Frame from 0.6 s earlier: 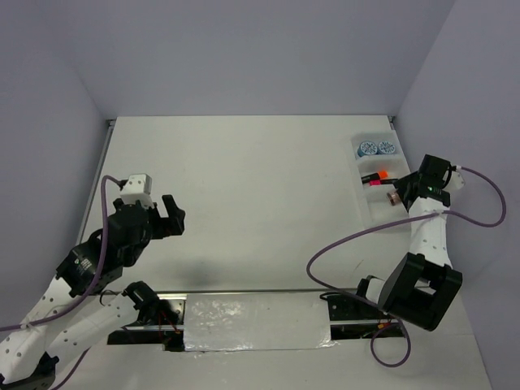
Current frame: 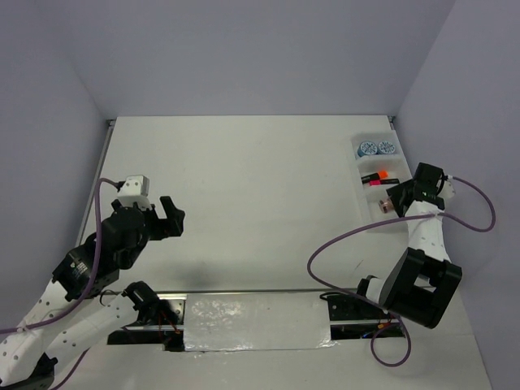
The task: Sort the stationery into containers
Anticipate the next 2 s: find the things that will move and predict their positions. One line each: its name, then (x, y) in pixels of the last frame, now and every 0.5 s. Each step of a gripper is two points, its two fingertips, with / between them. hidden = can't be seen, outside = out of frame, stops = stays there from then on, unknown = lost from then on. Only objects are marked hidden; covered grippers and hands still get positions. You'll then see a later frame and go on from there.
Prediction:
pink tube container: (393, 203) (392, 205) (391, 206) (385, 212) (385, 212)
robot's left gripper: (153, 212)/(183, 211) (155, 213)/(185, 213) (155, 213)/(184, 213) (154, 213)/(184, 212) (132, 215)/(164, 207)
robot's right gripper: (391, 196)/(398, 209) (390, 197)/(396, 211) (389, 197)/(396, 213) (391, 184)/(400, 202) (350, 168)/(377, 178)

